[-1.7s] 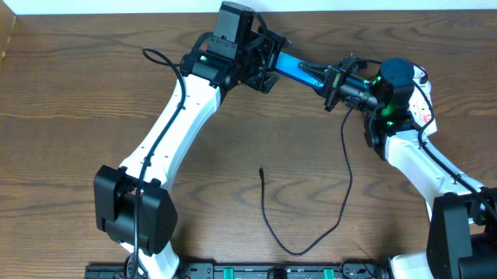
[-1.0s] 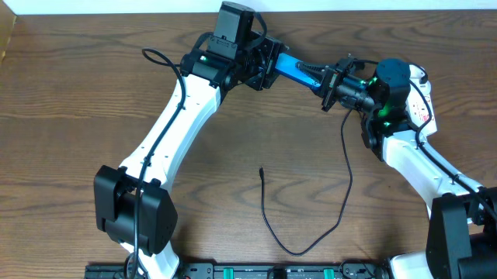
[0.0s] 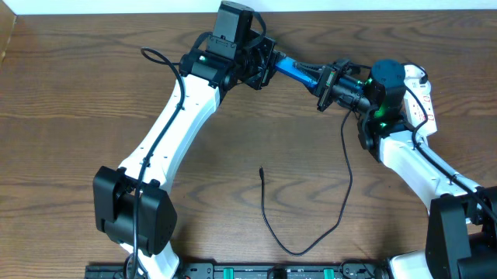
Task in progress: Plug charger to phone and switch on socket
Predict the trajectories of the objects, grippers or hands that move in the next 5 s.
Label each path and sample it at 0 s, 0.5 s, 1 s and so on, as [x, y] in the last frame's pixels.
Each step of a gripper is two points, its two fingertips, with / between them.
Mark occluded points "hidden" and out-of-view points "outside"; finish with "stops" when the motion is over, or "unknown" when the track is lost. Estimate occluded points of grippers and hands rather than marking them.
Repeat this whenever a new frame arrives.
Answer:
blue-screen Galaxy phone: [290, 70] [276, 68] [261, 66] [219, 80] [180, 93] [167, 96] stops
robot's left gripper: [282, 59]/[283, 57] [279, 59]/[280, 58] [250, 55]/[251, 54] [209, 75]/[209, 74] [173, 83]/[174, 82] [163, 83]/[163, 82] stops
robot's right gripper: [293, 67]/[293, 67] [290, 54]/[281, 90] [304, 56]/[298, 88] [301, 77]/[306, 99] [289, 90]/[302, 110] [278, 101]/[310, 114] [252, 152]/[286, 154] [251, 167]/[282, 168] [244, 177]/[272, 176] [247, 179]/[272, 177] [259, 178]/[260, 177]

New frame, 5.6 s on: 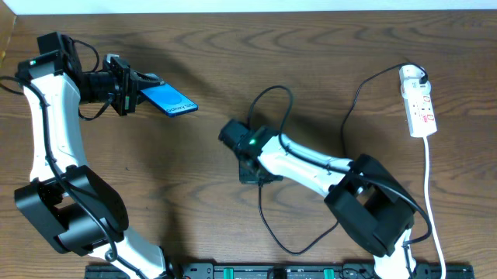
blue-screen Galaxy phone: [166, 97] [170, 96] [183, 67] [184, 43] [186, 31] [189, 28] [198, 32] [200, 35] [208, 38] stops
black charger cable: [344, 158] [340, 144] [331, 134] [326, 130] [322, 127] [317, 126] stops
robot's left gripper: [163, 84]/[163, 83] [167, 84]/[167, 83] [183, 49]/[183, 48] [183, 12]/[183, 11] [180, 1]/[180, 0] outside [199, 3]/[199, 2] [200, 5]/[200, 5] [210, 7]/[211, 7] stops
robot's right gripper: [260, 177]/[260, 177] [259, 135]/[259, 135] [245, 98]/[245, 98] [241, 89]/[241, 89] [231, 85]/[231, 85] [224, 93]/[224, 93] [224, 92]/[224, 92] [223, 89]/[223, 89] stops

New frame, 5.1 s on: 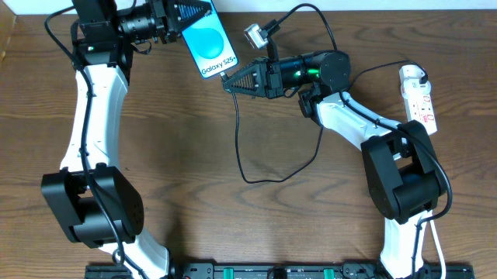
blue-screen Galaxy phone: [208, 40] [208, 39] [208, 37] [208, 37] [209, 41] [202, 43] [200, 43] [201, 42] [202, 41] [205, 41] [222, 45]
black charger cable: [317, 124] [317, 124] [317, 123] [317, 123] [317, 124] [316, 125] [316, 125] [317, 124] [319, 124] [322, 125] [326, 129]
robot's left gripper: [209, 8]/[210, 8] [211, 8]/[211, 8] [210, 8]/[211, 8] [210, 7]/[210, 7] [216, 14]/[216, 14] [203, 15]/[203, 14] [203, 14]/[204, 14] [203, 12]/[203, 12] [203, 12]/[203, 12] [208, 13]/[208, 13] [228, 25]/[228, 25]
robot's right gripper: [226, 87]/[226, 87] [227, 86]/[227, 86] [226, 83]/[226, 83] [225, 81]/[225, 81] [230, 74]/[224, 71] [248, 55]/[247, 63] [265, 83]/[272, 100] [281, 119]/[303, 133] [294, 130]/[320, 142] [297, 130]/[325, 145] [290, 116]/[315, 130]

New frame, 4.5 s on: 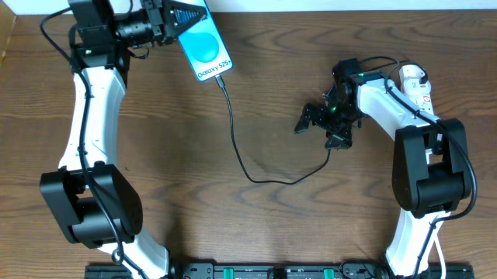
blue-screen Galaxy phone: [203, 41] [221, 45] [224, 53] [236, 65] [255, 80] [271, 101] [281, 115] [283, 122] [285, 127] [289, 131] [289, 132]
black charger cable: [322, 125] [326, 129] [328, 131] [329, 135] [333, 141] [340, 148] [345, 153] [348, 155] [350, 157] stops
robot's left gripper: [206, 13]/[206, 13] [228, 24]/[228, 24] [228, 34]/[228, 33] [239, 46]/[240, 46] [264, 65]/[265, 64] [281, 95]/[282, 95] [288, 107]/[289, 106] [289, 113]/[290, 112] [290, 116]/[291, 116] [294, 121]/[295, 121] [292, 122]/[296, 120]
robot's right gripper: [297, 131]/[326, 145] [291, 117]/[316, 132] [283, 104]/[304, 118] [317, 98]/[344, 116] [353, 94]/[388, 112] [358, 99]/[394, 117] stops

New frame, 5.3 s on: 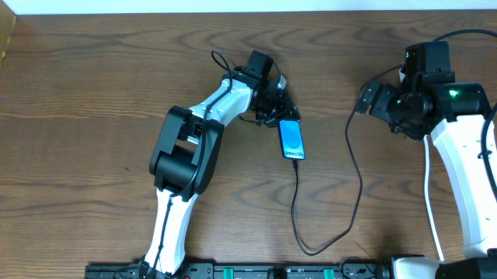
robot's left gripper: [291, 123]/[299, 120] [289, 125]/[299, 121] [280, 125]/[292, 121] [278, 123]/[290, 119] [264, 119]/[291, 111] [201, 116]/[231, 110] [161, 96]/[198, 90] [142, 92]/[184, 83] stops
robot's right gripper: [360, 103]/[397, 121] [360, 103]/[397, 121] [360, 103]/[397, 121] [360, 103]/[397, 121] [360, 103]/[397, 122] [360, 103]/[397, 121] [362, 102]/[399, 120] [363, 102]/[401, 120] [355, 101]/[393, 113] [413, 89]/[453, 103] [430, 74]/[465, 84]

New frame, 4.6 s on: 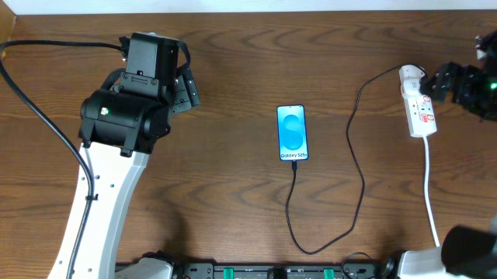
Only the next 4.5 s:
robot's right gripper: [424, 87]/[464, 101] [427, 73]/[462, 83] [414, 79]/[443, 90] [407, 77]/[435, 87] [401, 77]/[431, 85] [405, 78]/[436, 86] [399, 89]/[428, 96] [398, 88]/[427, 95] stops

